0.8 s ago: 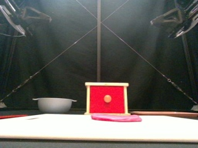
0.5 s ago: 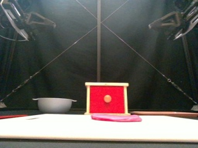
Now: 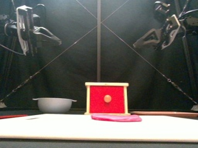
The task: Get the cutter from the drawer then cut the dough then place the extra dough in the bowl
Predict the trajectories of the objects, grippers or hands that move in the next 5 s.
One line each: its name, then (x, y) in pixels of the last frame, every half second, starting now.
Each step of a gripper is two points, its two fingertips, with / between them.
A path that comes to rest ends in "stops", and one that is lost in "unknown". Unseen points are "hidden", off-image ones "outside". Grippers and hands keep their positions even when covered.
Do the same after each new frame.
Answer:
robot's left gripper: (58, 42)/(57, 40) (65, 58)/(68, 41) (73, 76)/(83, 61) (87, 88)/(99, 72) (95, 92)/(107, 77) (96, 94)/(108, 79) (94, 98)/(106, 84) (96, 99)/(108, 86) (97, 99)/(107, 88) stops
robot's right gripper: (136, 42)/(136, 43) (115, 59)/(115, 59) (108, 71)/(108, 71) (104, 76)/(104, 77) (105, 82)/(105, 82) (105, 83)/(105, 83) (106, 84)/(106, 85) stops

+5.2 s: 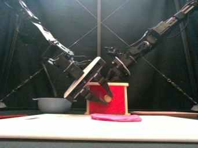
robot's left gripper: (97, 100)/(108, 88) (96, 102)/(108, 89) (97, 99)/(109, 85) (95, 100)/(108, 85) (95, 100)/(107, 87) (95, 100)/(107, 86) (97, 98)/(106, 88) (97, 98)/(106, 87) (97, 97)/(107, 86) (97, 97)/(107, 86) (98, 96)/(108, 84)

